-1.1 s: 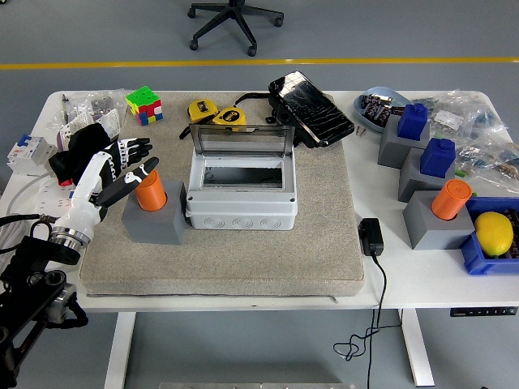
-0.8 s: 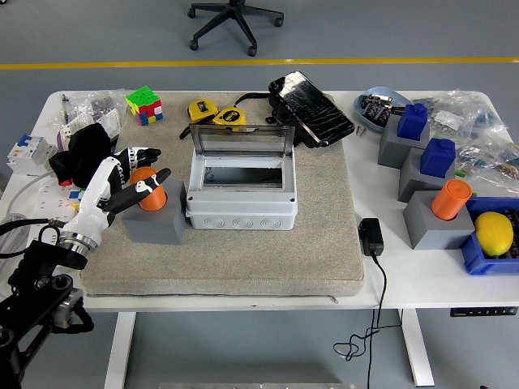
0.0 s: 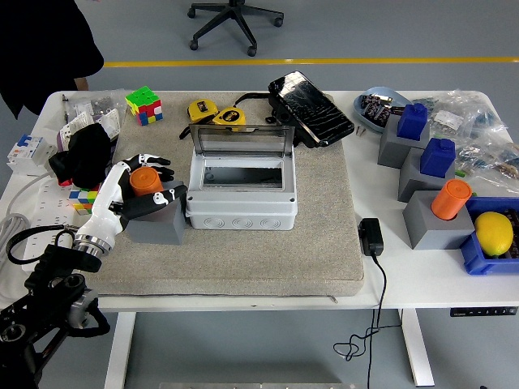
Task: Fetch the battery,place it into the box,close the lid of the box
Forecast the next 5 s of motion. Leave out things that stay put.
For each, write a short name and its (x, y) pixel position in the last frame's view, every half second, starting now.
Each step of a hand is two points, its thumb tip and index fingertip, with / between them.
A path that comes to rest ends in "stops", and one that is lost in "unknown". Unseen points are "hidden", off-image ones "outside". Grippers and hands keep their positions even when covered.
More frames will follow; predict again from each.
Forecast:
orange cylindrical battery: (149, 190) (151, 191) (163, 181) (204, 161) (244, 175) (257, 172) (261, 172) (262, 177) stops
left robot hand: (186, 189)/(170, 162) (183, 177)/(167, 178) (195, 164)/(181, 167) (241, 163)/(227, 156) (271, 191)/(267, 167) (277, 188)/(278, 160) (284, 188)/(284, 158) (298, 193)/(299, 150) (305, 174)/(300, 125) (301, 137)/(286, 92) (287, 155)/(270, 111)
human hand on the left: outside (49, 94)/(44, 101) (85, 83)/(77, 88) (124, 57)/(119, 62) (121, 65)/(115, 70) stops
human hand with watch on the right: outside outside (227, 53)/(234, 63) (214, 120)/(227, 134) (217, 127)/(229, 144) (218, 127)/(229, 144) (219, 127)/(229, 146) (218, 127)/(228, 146) (216, 125)/(226, 145) (211, 121)/(221, 142) (205, 118)/(217, 136)

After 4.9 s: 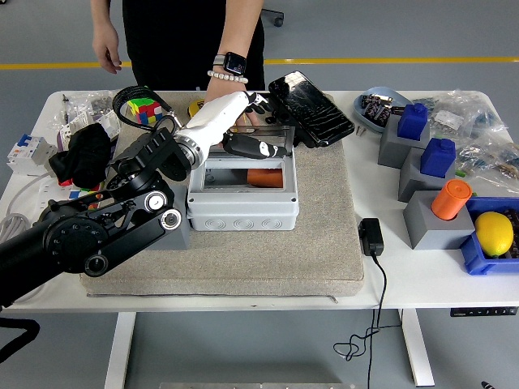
tinted transparent box lid: (242, 140) (242, 151) (243, 170) stops
left robot hand: (287, 152)/(270, 105) (285, 168)/(270, 135) (284, 166)/(268, 139) (251, 114)/(236, 95) (144, 68)/(138, 62) (79, 72)/(83, 72) (73, 69)/(76, 70) (73, 69)/(75, 70) (69, 67)/(71, 69) stops
human hand on the left: (121, 68)/(115, 73) (122, 68)/(116, 73) (119, 53)/(115, 58) (109, 27)/(105, 32) outside outside outside outside outside outside outside
human hand with watch on the right: (204, 118)/(217, 136) (206, 120)/(215, 137) (201, 114)/(211, 126) (156, 91)/(165, 96) (36, 57)/(23, 62) outside outside outside outside outside outside

